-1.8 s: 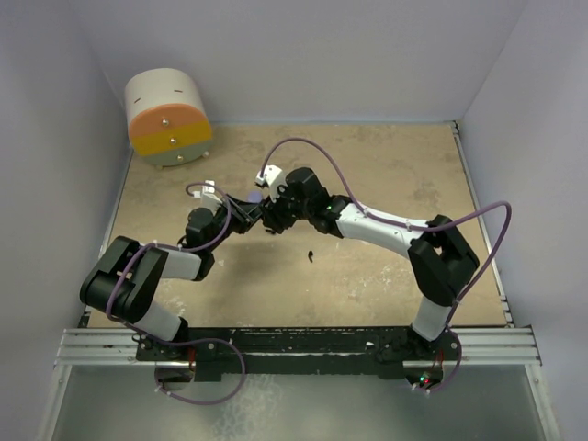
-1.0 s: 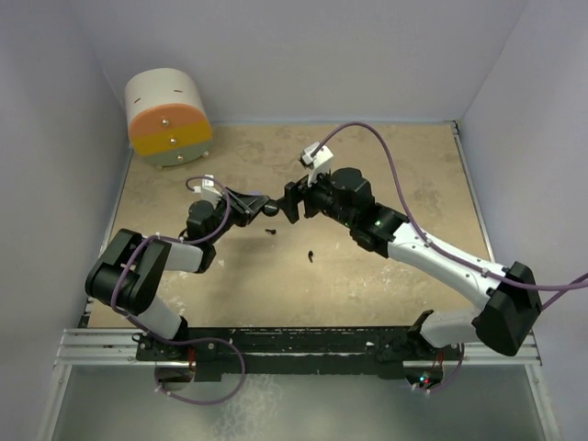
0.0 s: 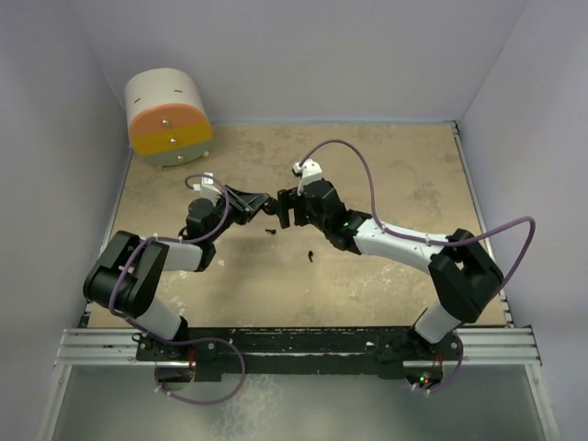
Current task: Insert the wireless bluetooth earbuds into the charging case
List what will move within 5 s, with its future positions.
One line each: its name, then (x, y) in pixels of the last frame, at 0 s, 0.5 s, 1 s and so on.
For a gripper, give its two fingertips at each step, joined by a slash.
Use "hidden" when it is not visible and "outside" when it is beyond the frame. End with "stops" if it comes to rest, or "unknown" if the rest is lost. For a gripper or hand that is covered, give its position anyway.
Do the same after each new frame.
black charging case: (270, 207) (268, 207) (252, 200) (239, 200) (235, 201) (233, 203) (231, 203) (232, 205) (234, 207) (243, 208) (250, 211)
robot's left gripper: (267, 198)/(268, 196) (267, 199)/(268, 196) (246, 192)/(247, 189) (234, 192)/(234, 189) (229, 194)/(230, 191) (226, 195)/(227, 192) (226, 195)/(226, 191) (226, 197)/(226, 194) (228, 199)/(228, 195) (239, 200)/(239, 196) (247, 204)/(248, 201)
robot's right gripper: (277, 211)/(302, 202) (274, 215)/(298, 206) (273, 230)/(294, 221) (272, 236)/(290, 228) (270, 233)/(280, 229) (267, 231)/(274, 228) (270, 231)/(274, 229) (271, 231)/(275, 229) (264, 216)/(268, 214) (257, 197)/(260, 195) (263, 214)/(267, 211)

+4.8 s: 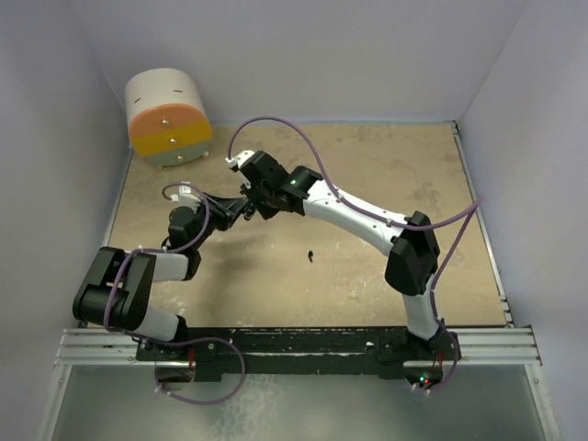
robot's left gripper: (246, 202)/(247, 199) (249, 206)/(251, 203) (252, 206)/(254, 204) (254, 206)/(256, 204) (255, 205)/(257, 203) (256, 204)/(258, 202) (258, 203)/(260, 202) (258, 204)/(260, 202) (260, 199)/(262, 196) stops
robot's right gripper: (262, 210)/(265, 208) (265, 219)/(269, 216) (263, 219)/(266, 216) (262, 219)/(265, 217) (263, 219)/(266, 216) (263, 219)/(266, 216) (263, 219)/(267, 215) (258, 224)/(271, 212) (258, 226)/(274, 211) (255, 224)/(269, 210) (256, 230)/(270, 215)

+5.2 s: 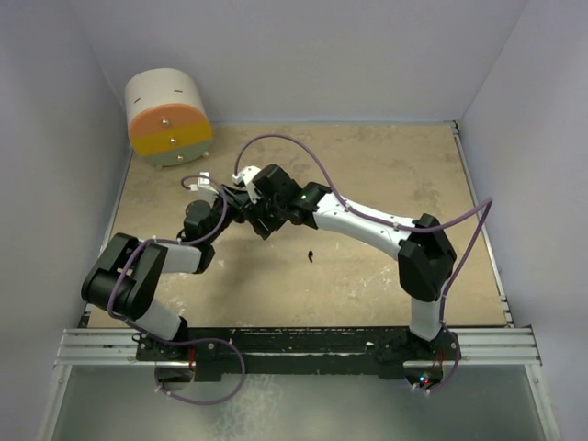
black charging case: (254, 204) (241, 202) (240, 209) (240, 215) (241, 218) (241, 220) (241, 221) (241, 222) (242, 222) (250, 221) (262, 214)
robot's left gripper: (265, 195)/(266, 192) (236, 194)/(236, 191) (235, 200)/(234, 197) (235, 206)/(235, 203) (235, 209)/(236, 206) (235, 210)/(236, 207) (236, 213)/(236, 209) (236, 213)/(236, 209) (237, 213)/(238, 210) (246, 212)/(246, 209) (257, 205)/(256, 201)
robot's right gripper: (257, 230)/(270, 216) (281, 233)/(297, 226) (299, 250)/(313, 249) (303, 249)/(316, 249) (306, 251)/(317, 251) (307, 250)/(314, 250) (307, 251)/(313, 250) (308, 251)/(311, 251) (299, 229)/(301, 229) (290, 184)/(293, 183) (286, 169)/(288, 168)

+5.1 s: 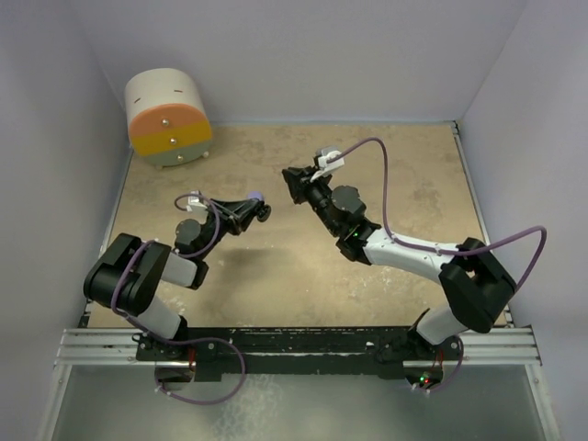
black charging case: (264, 212) (266, 203) (268, 197) (267, 194) stops
black earbud: hidden (274, 175) (270, 176) (267, 183) (266, 185) (266, 185) (266, 185) (266, 184) hidden hidden hidden
robot's left gripper: (259, 203)/(258, 200) (262, 194)/(260, 190) (263, 189)/(261, 185) (264, 185)/(262, 181) (264, 184)/(262, 181) (263, 184)/(262, 180) (263, 183)/(261, 179) (262, 181)/(259, 177) (261, 179)/(258, 175) (261, 179)/(258, 175) (263, 185)/(261, 181)
robot's right gripper: (284, 169)/(287, 168) (275, 172)/(278, 171) (270, 173)/(272, 171) (266, 180)/(268, 179) (266, 181)/(267, 180) (266, 181)/(268, 180) (266, 181)/(268, 179) (266, 179)/(268, 178) (265, 179)/(267, 178) (260, 186)/(275, 173) (270, 166)/(290, 155)

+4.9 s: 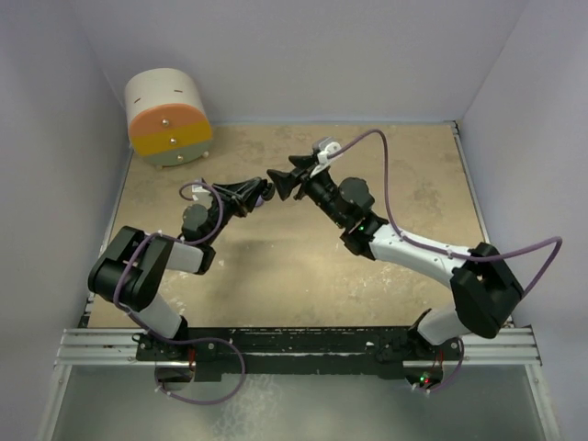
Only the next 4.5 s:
black charging case: (268, 191) (264, 197) (257, 198) (260, 198) (259, 201) (262, 203) (265, 213) (288, 196) (297, 194) (298, 195)
robot's left gripper: (262, 183)/(260, 179) (259, 189)/(259, 185) (251, 190)/(252, 186) (254, 190)/(254, 185) (252, 195)/(253, 191) (254, 199)/(254, 195) (258, 209)/(259, 206) (283, 189)/(285, 186) (290, 188)/(296, 183) (267, 172)/(281, 162)
robot's right gripper: (269, 169)/(288, 157) (286, 186)/(307, 181) (265, 233)/(287, 226) (247, 220)/(272, 213) (250, 209)/(276, 204) (276, 204)/(303, 203) (290, 211)/(318, 213) (302, 214)/(330, 219) (308, 216)/(335, 222) (308, 215)/(337, 221)

